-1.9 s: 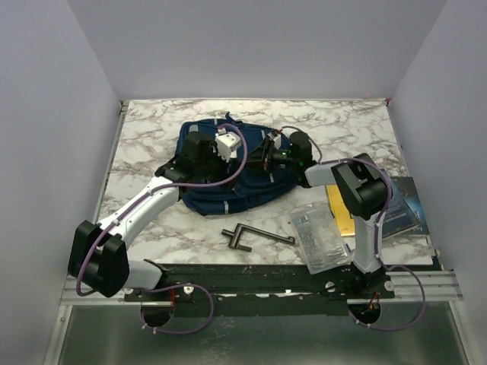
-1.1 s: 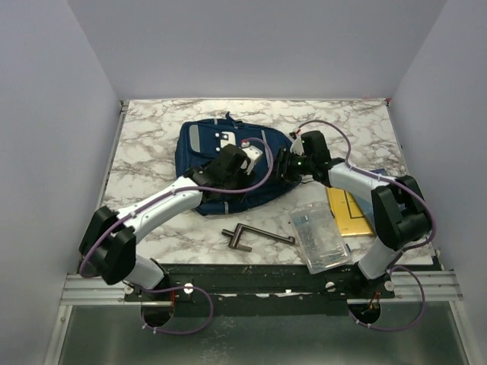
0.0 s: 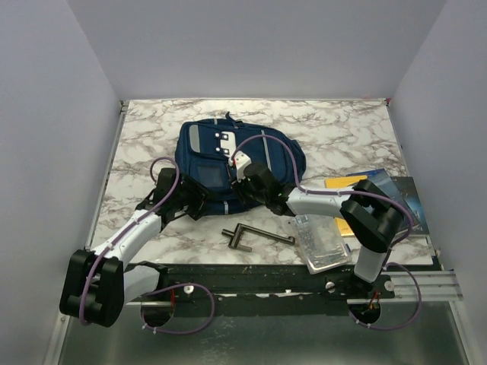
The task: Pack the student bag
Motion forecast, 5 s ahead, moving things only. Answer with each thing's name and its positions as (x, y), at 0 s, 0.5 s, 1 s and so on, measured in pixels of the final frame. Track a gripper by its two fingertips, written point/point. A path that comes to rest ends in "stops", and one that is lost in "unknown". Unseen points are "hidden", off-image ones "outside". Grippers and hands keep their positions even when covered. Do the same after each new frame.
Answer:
navy blue backpack: (236, 165) (235, 165) (234, 164) (233, 158) (233, 150) (230, 151) stops
robot's left gripper: (212, 207)/(219, 194) (211, 207)/(215, 199) (206, 204)/(206, 204) (206, 205)/(206, 205) (206, 193)/(212, 181) (207, 181)/(210, 164) (201, 180)/(205, 163) (201, 171)/(202, 170) (199, 172)/(201, 168) (209, 180)/(213, 169) (214, 180)/(215, 174)
robot's right gripper: (234, 191)/(240, 187) (234, 191)/(234, 191) (234, 187)/(234, 187) (229, 163)/(229, 163) (227, 169)/(227, 169) (223, 169)/(223, 169) (221, 170)/(221, 170) (217, 164)/(217, 164) (218, 164)/(218, 164) (223, 168)/(223, 168) (222, 167)/(222, 167)

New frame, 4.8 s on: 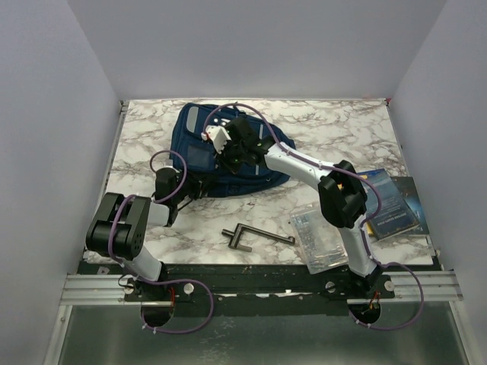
navy blue backpack: (228, 151) (228, 151) (228, 150) (229, 152) (231, 153) (226, 152) (257, 147) (280, 146) (282, 146) (281, 146) (277, 143)
robot's left gripper: (215, 181)/(216, 176) (214, 177)/(214, 177) (213, 177)/(213, 177) (212, 180)/(212, 180) (210, 180)/(220, 169) (228, 191)/(239, 179) (211, 159)/(226, 148) (233, 169)/(250, 166) (268, 167)/(286, 171) (265, 169)/(284, 175) (263, 171)/(282, 179)
robot's right gripper: (222, 168)/(222, 168) (225, 166)/(225, 166) (228, 143)/(228, 143) (238, 138)/(238, 138) (276, 165)/(291, 165) (281, 165)/(284, 166) (243, 199)/(252, 199) (279, 184)/(290, 189) (312, 172)/(322, 180) (307, 175)/(308, 177) (300, 162)/(300, 162)

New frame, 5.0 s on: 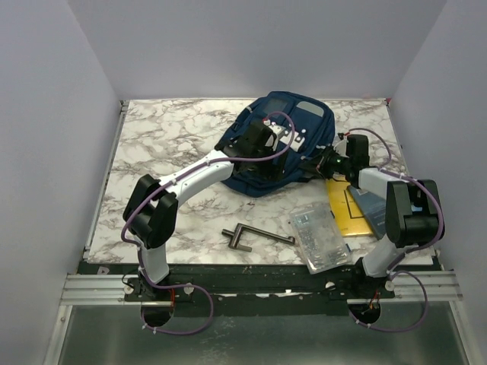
navy blue backpack: (277, 143) (274, 141) (272, 140) (271, 141) (270, 141) (270, 141) (269, 141) (268, 140) (266, 142) stops
robot's left gripper: (263, 171)/(282, 179) (275, 162)/(293, 170) (281, 165)/(282, 166) (278, 165)/(278, 165) (277, 162)/(277, 162) (277, 162)/(277, 162) (277, 161)/(277, 161) (276, 159)/(276, 159) (273, 156)/(273, 156) (271, 166)/(271, 166) (272, 165)/(272, 165)
robot's right gripper: (300, 167)/(300, 167) (296, 158)/(296, 158) (291, 155)/(291, 155) (297, 152)/(303, 150) (293, 163)/(298, 160) (290, 161)/(297, 157) (288, 159)/(293, 156) (290, 156)/(290, 156) (272, 165)/(272, 165) (259, 192)/(268, 189) (277, 162)/(286, 174)

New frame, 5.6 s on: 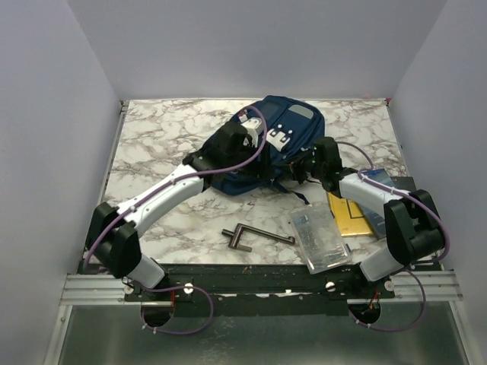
navy blue backpack: (263, 145) (263, 144) (263, 143) (263, 143) (263, 142) (264, 142) (263, 143) (255, 146) (249, 147) stops
robot's left gripper: (259, 168)/(274, 172) (265, 182)/(277, 182) (271, 174)/(278, 173) (272, 171)/(278, 171) (272, 168)/(278, 168) (273, 166)/(273, 166) (250, 173)/(250, 173) (235, 193)/(235, 193) (258, 193)/(258, 193) (275, 197)/(275, 197) (259, 200)/(259, 200)
robot's right gripper: (276, 167)/(276, 167) (278, 159)/(278, 160) (278, 158)/(278, 159) (277, 156)/(277, 157) (278, 155)/(278, 156) (279, 153)/(279, 155) (277, 162)/(277, 163) (285, 161)/(285, 162) (289, 159)/(308, 167) (271, 176)/(282, 186) (285, 182)/(285, 182)

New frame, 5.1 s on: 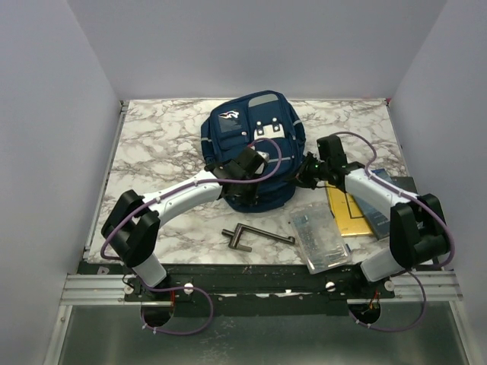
navy blue backpack: (253, 150) (253, 148) (258, 143) (258, 151) (259, 157) (260, 157) (258, 154) (256, 149) (254, 144) stops
robot's left gripper: (253, 202)/(253, 202) (221, 200)/(221, 200) (208, 181)/(208, 181) (221, 192)/(221, 192) (238, 202)/(238, 202) (242, 204)/(242, 204) (225, 200)/(225, 200) (209, 176)/(209, 176) (203, 167)/(203, 167) (200, 159)/(215, 160) (246, 138)/(266, 152)
robot's right gripper: (287, 180)/(287, 180) (292, 176)/(292, 176) (288, 173)/(288, 173) (286, 165)/(301, 173) (285, 182)/(295, 196) (286, 188)/(291, 195) (289, 187)/(289, 187) (285, 175)/(285, 175) (283, 158)/(283, 158) (281, 144)/(281, 144) (272, 144)/(272, 144)

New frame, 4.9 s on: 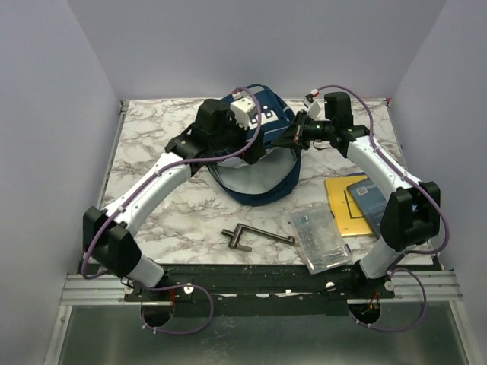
navy blue backpack: (253, 145) (245, 147) (240, 149) (240, 149) (240, 153) stops
blue book: (384, 205) (384, 205) (384, 205) (384, 205) (384, 205) (384, 205) (371, 185) (363, 174) (362, 172) (359, 170) (356, 168)
dark-covered book: (400, 206) (400, 206) (400, 206) (400, 206) (400, 206) (400, 206) (388, 189) (382, 179) stops
robot's left gripper: (246, 137)/(266, 152) (252, 154)/(252, 154) (245, 158)/(245, 158) (256, 165)/(256, 165) (260, 168)/(260, 168) (262, 168)/(262, 168) stops
robot's right gripper: (272, 144)/(272, 144) (263, 140)/(263, 140) (281, 136)/(297, 142) (376, 171)/(393, 193) (392, 211)/(397, 238) (398, 218)/(401, 245) (385, 191)/(392, 213) (368, 180)/(380, 201) (364, 184)/(370, 203) (364, 187)/(365, 194) (361, 187)/(361, 187)

